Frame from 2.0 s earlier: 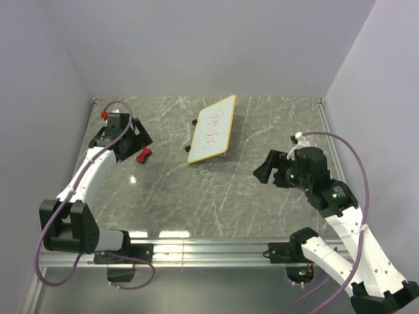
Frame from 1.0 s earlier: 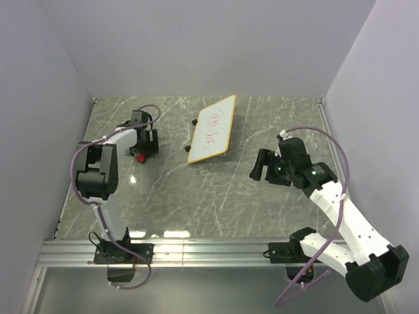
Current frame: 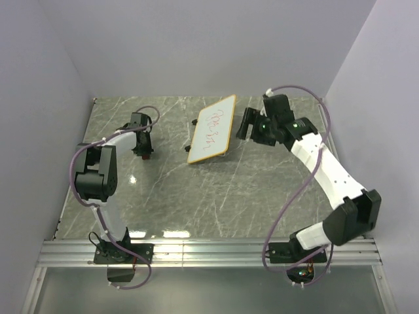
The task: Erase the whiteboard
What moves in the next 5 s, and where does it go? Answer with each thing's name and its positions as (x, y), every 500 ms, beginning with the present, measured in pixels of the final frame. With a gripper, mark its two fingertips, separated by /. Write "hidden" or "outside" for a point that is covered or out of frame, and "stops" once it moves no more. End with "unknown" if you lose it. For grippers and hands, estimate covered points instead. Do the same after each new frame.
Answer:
yellow-framed whiteboard: (213, 130) (213, 130) (213, 130) (213, 130) (212, 133) (210, 139) (209, 144) (207, 148) (205, 152) stops
red eraser: (145, 152) (165, 144) (192, 134) (219, 123) (200, 122) (213, 122) (217, 126) (209, 126) (219, 125) (207, 137) (206, 143)
robot's left gripper: (146, 155)/(148, 155) (165, 141)/(166, 141) (210, 125)/(211, 125) (220, 127)/(220, 127) (200, 126)/(201, 126) (214, 126)/(214, 126) (217, 130)/(218, 130) (199, 133)/(200, 133) (223, 129)/(223, 129) (214, 136)/(214, 136) (203, 150)/(203, 150)
robot's right gripper: (238, 136)/(257, 141) (230, 118)/(245, 124) (229, 124)/(233, 126) (230, 125)/(231, 126) (226, 126)/(228, 126) (225, 132)/(227, 133) (226, 140)/(228, 140) (223, 140)/(224, 140) (223, 149)/(225, 150) stops

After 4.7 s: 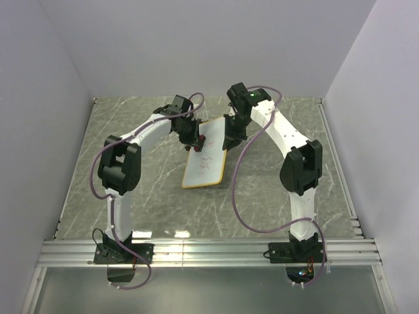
yellow-framed whiteboard: (206, 152) (206, 152) (206, 151) (205, 151) (204, 150) (203, 148) (202, 147) (202, 145) (202, 145) (200, 143) (201, 138)
red eraser: (199, 143) (211, 144) (212, 148) (196, 157) (203, 158) (204, 161) (192, 165) (199, 162) (197, 163) (186, 163) (177, 152)
robot's left gripper: (201, 147)/(202, 147) (208, 150)/(209, 150) (218, 150)/(218, 150) (197, 161)/(198, 161) (211, 162)/(211, 162) (206, 165)/(207, 165) (192, 170)/(193, 170) (202, 166)/(203, 166) (202, 166)/(203, 166) (184, 171)/(185, 170) (171, 136)/(172, 136)
robot's right gripper: (224, 149)/(226, 149) (224, 149)/(226, 150) (223, 149)/(225, 150) (222, 149)/(224, 149) (221, 146)/(223, 147) (219, 143)/(221, 144) (219, 142)/(220, 142) (218, 138)/(219, 138) (218, 139)/(219, 139) (216, 137)/(217, 138) (214, 126)/(215, 127)

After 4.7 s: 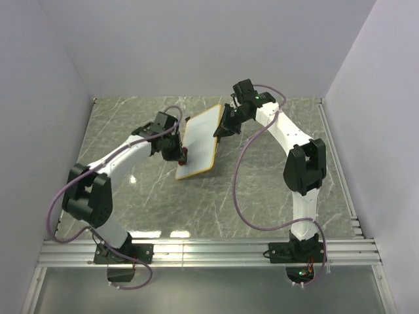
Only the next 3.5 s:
yellow-framed whiteboard: (199, 143) (203, 133) (205, 125) (202, 126) stops
red eraser: (183, 156) (172, 149) (163, 143) (163, 145) (163, 148) (155, 159) (155, 163) (155, 164)
robot's left gripper: (183, 159)/(184, 159) (165, 140)/(166, 140) (164, 147)/(165, 147) (164, 149)/(165, 149) (165, 150)/(166, 150) (155, 159)/(157, 159) (143, 163)/(163, 157) (143, 131)/(164, 122)
robot's right gripper: (215, 136)/(215, 136) (219, 117)/(219, 117) (218, 115)/(218, 116) (215, 118)/(216, 119) (214, 123)/(215, 123) (210, 116)/(225, 128) (223, 115)/(240, 124) (242, 137)/(262, 141)

